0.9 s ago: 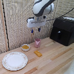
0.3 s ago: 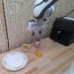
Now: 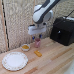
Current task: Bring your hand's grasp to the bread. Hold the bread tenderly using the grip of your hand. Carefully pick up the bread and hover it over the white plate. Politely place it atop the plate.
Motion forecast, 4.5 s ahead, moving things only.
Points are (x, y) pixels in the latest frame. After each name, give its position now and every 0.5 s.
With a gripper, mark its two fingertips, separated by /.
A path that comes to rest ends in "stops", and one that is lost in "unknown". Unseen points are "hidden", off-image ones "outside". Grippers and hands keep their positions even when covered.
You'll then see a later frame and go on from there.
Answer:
golden bread loaf: (38, 54) (38, 54) (38, 54) (38, 54) (38, 53) (38, 49) (35, 46) (27, 47) (20, 52) (16, 55)
gripper: (40, 37)/(34, 38) (41, 43)/(35, 44) (41, 48)/(35, 50) (42, 52)/(36, 54) (41, 52)/(36, 54) (40, 49)/(37, 50) (37, 43)/(33, 44) (30, 45)/(25, 47) (20, 49)/(16, 51) (16, 56)/(11, 58)

